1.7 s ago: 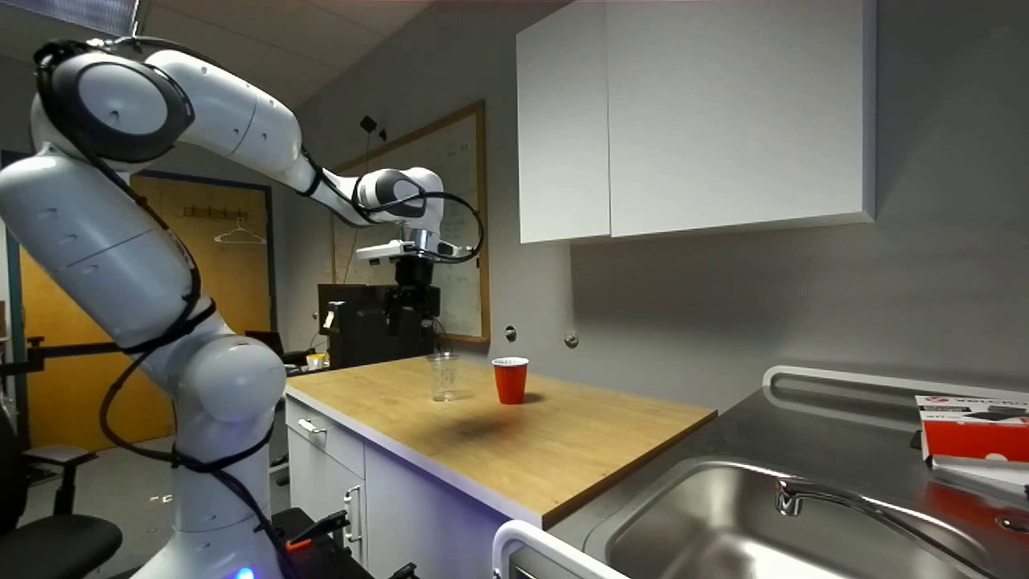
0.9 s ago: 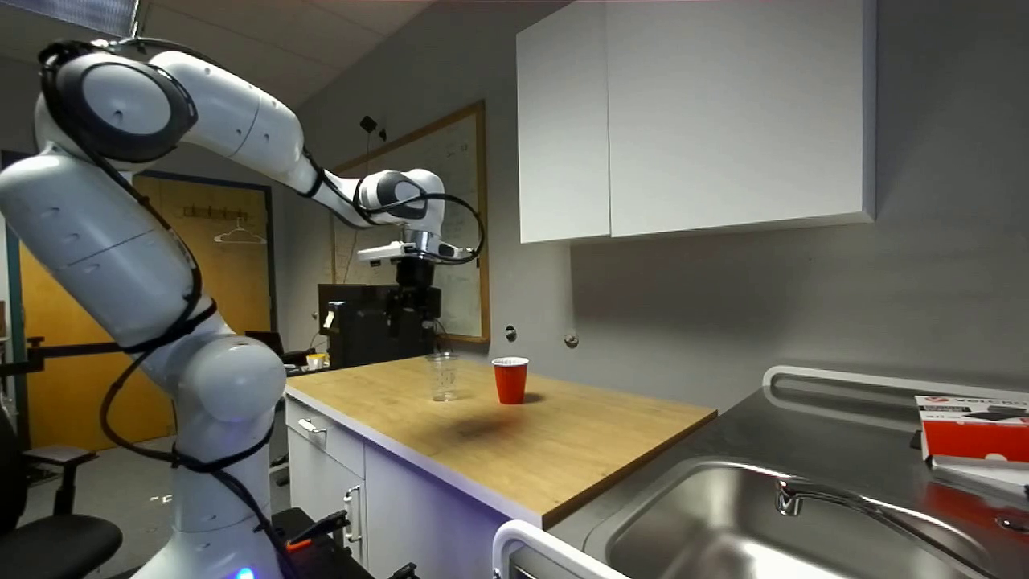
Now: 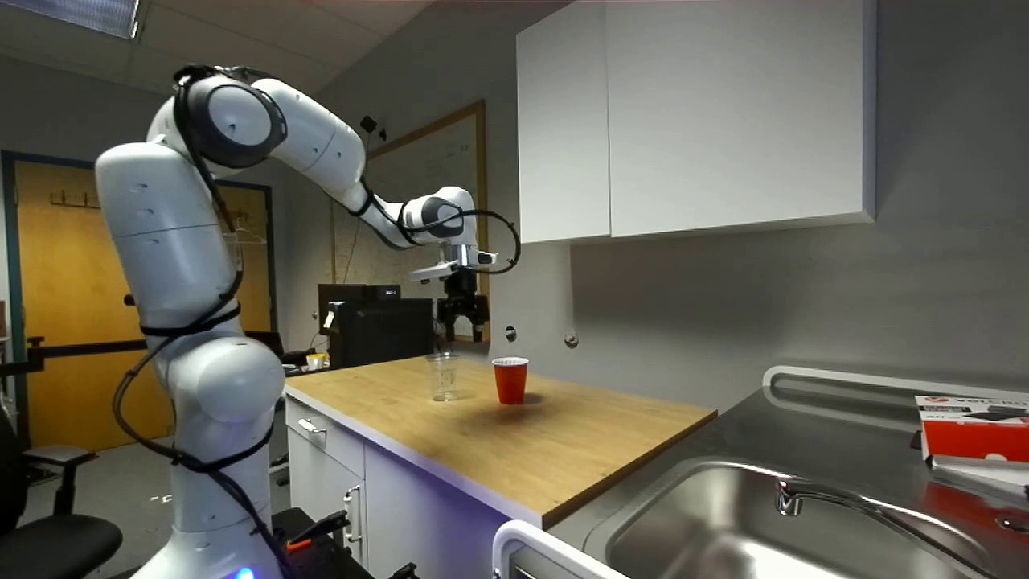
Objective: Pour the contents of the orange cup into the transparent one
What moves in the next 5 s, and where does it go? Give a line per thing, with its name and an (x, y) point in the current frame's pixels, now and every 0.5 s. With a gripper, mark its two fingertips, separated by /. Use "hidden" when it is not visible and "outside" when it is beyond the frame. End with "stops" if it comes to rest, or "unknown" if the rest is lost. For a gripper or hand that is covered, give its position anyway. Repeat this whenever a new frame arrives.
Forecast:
gripper: (478, 340)/(453, 340) (511, 331)/(485, 332) (534, 342)/(509, 342) (541, 367)/(516, 365) (534, 384)/(523, 382) (524, 380)/(523, 380) (504, 362)/(502, 361) (486, 344)/(484, 344) (496, 340)/(486, 341) (526, 332)/(505, 332) (533, 361)/(512, 357)

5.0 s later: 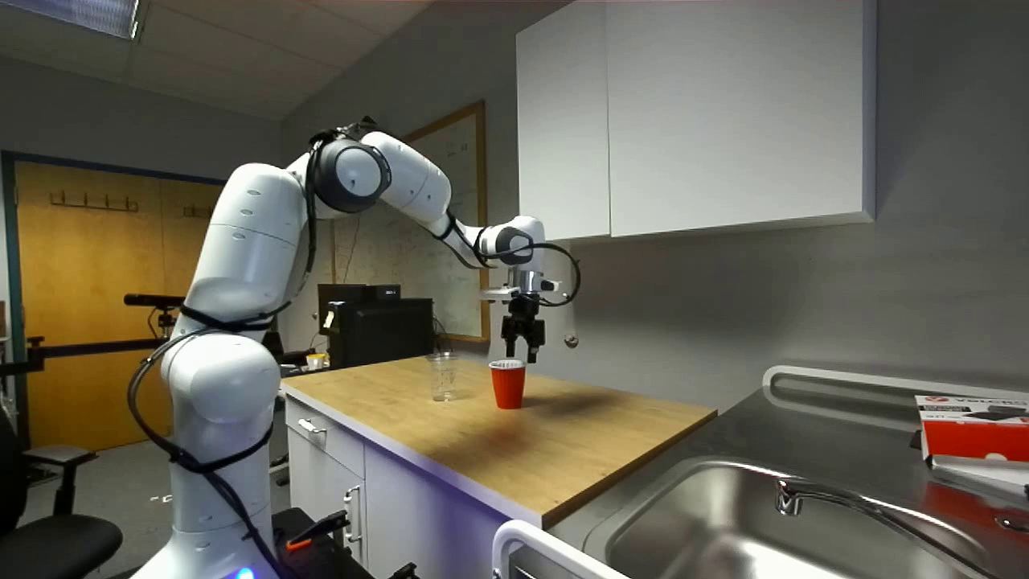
orange plastic cup: (508, 384) (508, 384) (507, 385) (499, 380) (486, 369) (474, 360) (461, 350) (461, 353) (459, 351) (453, 338) (453, 335)
gripper: (533, 361)/(512, 357) (526, 384)/(511, 379) (518, 387)/(515, 386) (517, 385)/(516, 384) (499, 371)/(498, 371) (481, 343)/(480, 343) (470, 338)/(469, 338) (463, 345)/(462, 346) (466, 338)/(465, 339) (457, 322)/(457, 323) (457, 321)/(456, 322)

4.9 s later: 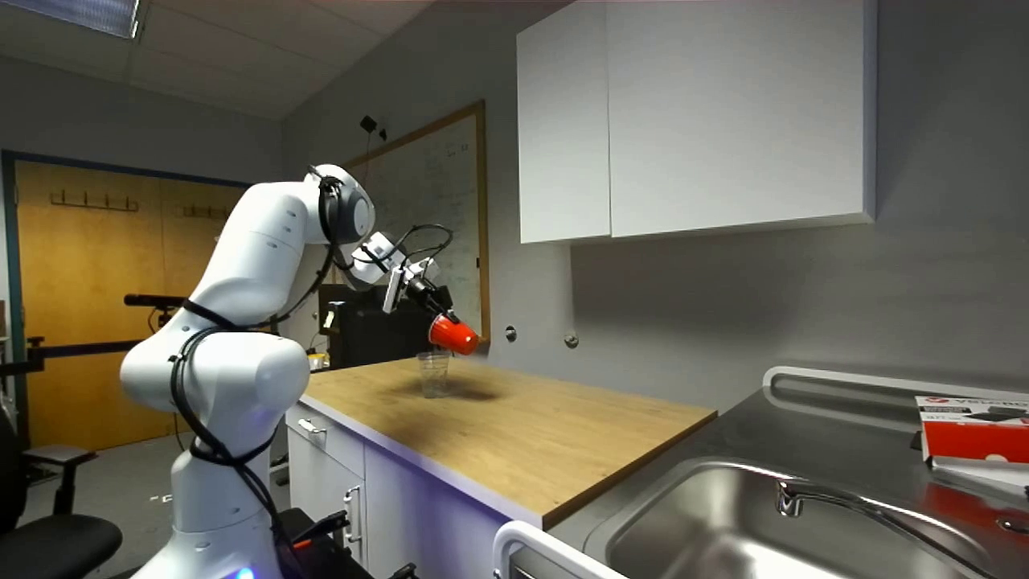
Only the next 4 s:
orange plastic cup: (453, 335) (454, 335) (454, 330) (451, 324) (449, 320) (449, 316) (450, 312) stops
gripper: (457, 320)/(456, 321) (457, 322)/(457, 323) (454, 314)/(454, 315) (449, 307)/(449, 308) (443, 303)/(444, 304) (443, 300)/(443, 301) (443, 295)/(444, 296) stops

